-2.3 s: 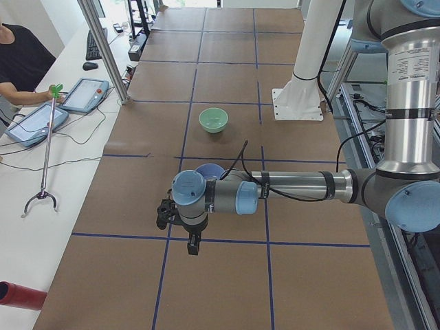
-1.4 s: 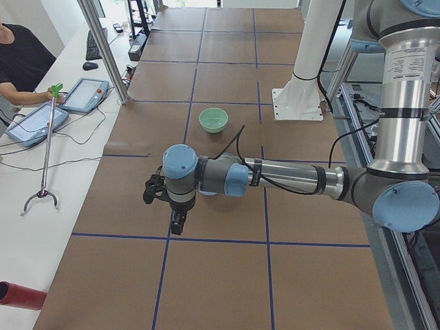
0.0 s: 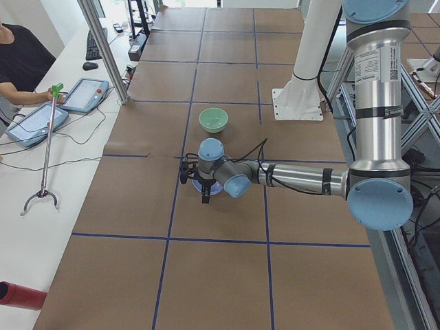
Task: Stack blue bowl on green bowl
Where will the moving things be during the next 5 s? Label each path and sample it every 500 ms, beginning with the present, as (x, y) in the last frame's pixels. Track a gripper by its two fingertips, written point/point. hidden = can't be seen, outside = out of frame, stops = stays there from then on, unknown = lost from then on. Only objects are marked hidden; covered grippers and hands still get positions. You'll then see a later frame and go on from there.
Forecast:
blue bowl: (209, 179) (209, 179) (209, 174) (207, 155) (205, 136) (205, 122) (206, 115) (208, 107) (211, 110) (213, 113) (213, 115)
robot gripper: (206, 203)/(207, 195) (208, 200)/(209, 195) (209, 193)/(210, 189) (208, 172)/(209, 168) (207, 151)/(207, 148) (207, 136)/(207, 132) (210, 127)/(210, 124) (213, 118)/(212, 115) (215, 121)/(214, 118) (214, 124)/(214, 121) (210, 125)/(210, 121)

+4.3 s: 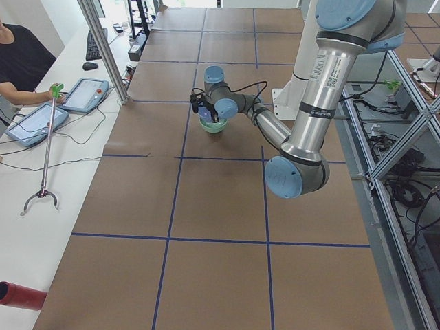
robot gripper: (216, 123)/(215, 120) (212, 124)/(212, 121) (207, 125)/(208, 121) (200, 129)/(202, 125) (178, 149)/(181, 144) (177, 186)/(180, 180) (185, 229)/(188, 223) (191, 255)/(193, 248) (194, 257)/(196, 250) stops

